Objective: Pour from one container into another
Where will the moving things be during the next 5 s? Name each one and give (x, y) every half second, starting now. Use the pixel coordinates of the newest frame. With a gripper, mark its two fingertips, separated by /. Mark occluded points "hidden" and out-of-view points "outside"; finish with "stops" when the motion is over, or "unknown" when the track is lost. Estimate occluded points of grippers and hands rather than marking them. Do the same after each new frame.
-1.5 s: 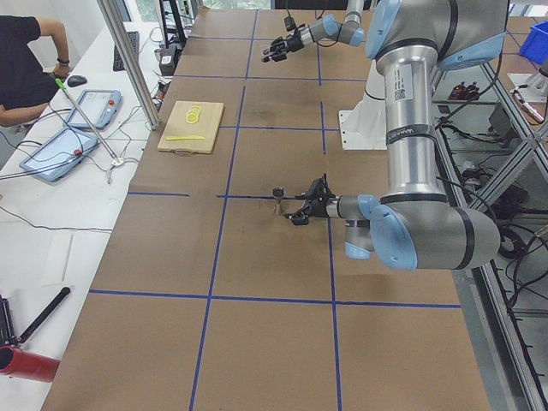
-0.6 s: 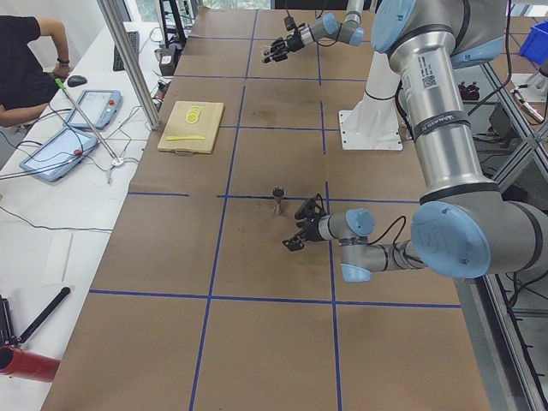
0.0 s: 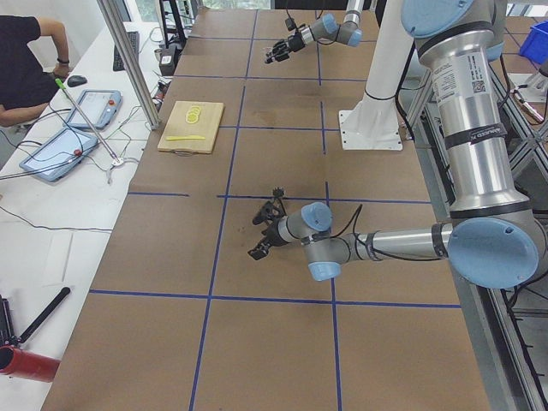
small clear glass: (269, 55) (270, 58) (271, 61) (275, 65) (279, 68) (281, 69) stops
robot's left gripper: (250, 253)/(263, 235) (230, 258)/(241, 236) (236, 258)/(243, 232) (238, 252)/(245, 225) stops
robot's right gripper: (266, 64)/(265, 59) (267, 69)/(266, 64) (268, 70)/(268, 65) (273, 73)/(272, 68) (278, 77)/(277, 72) (279, 77)/(278, 72) (279, 76)/(278, 71) (280, 76)/(279, 71) stops

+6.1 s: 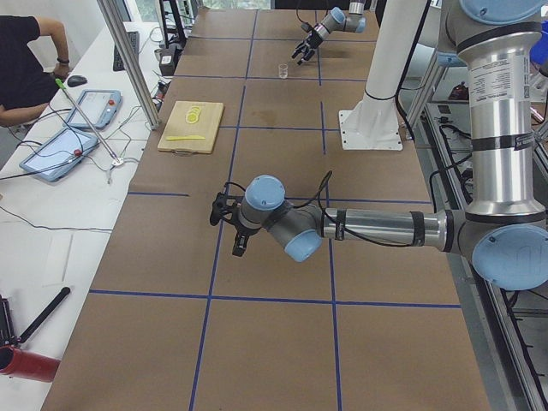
robot's left gripper: (236, 250)/(244, 223) (236, 250)/(244, 224) (236, 251)/(244, 224) (237, 249)/(244, 223) (245, 245)/(255, 219) (241, 258)/(253, 232) (247, 277)/(257, 248) (257, 292)/(266, 263) (259, 291)/(269, 261) (269, 304)/(275, 274) (274, 295)/(280, 265)
robot's right gripper: (297, 65)/(292, 59) (291, 52)/(288, 46) (266, 29)/(264, 23) (249, 6)/(248, 1) (251, 1)/outside (264, 0)/outside (268, 1)/outside outside outside (278, 5)/outside (279, 7)/(277, 0)

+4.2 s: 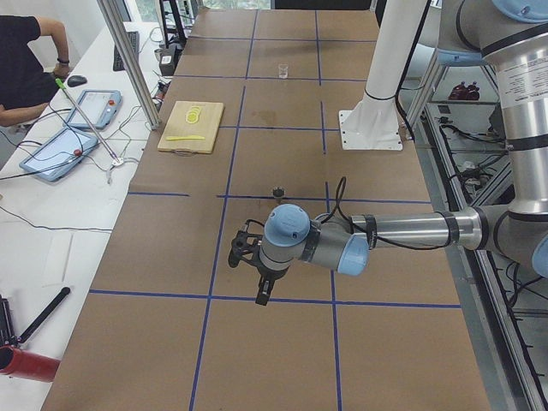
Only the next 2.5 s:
robot's left gripper: (261, 298)/(270, 268) (273, 298)/(278, 268) stops

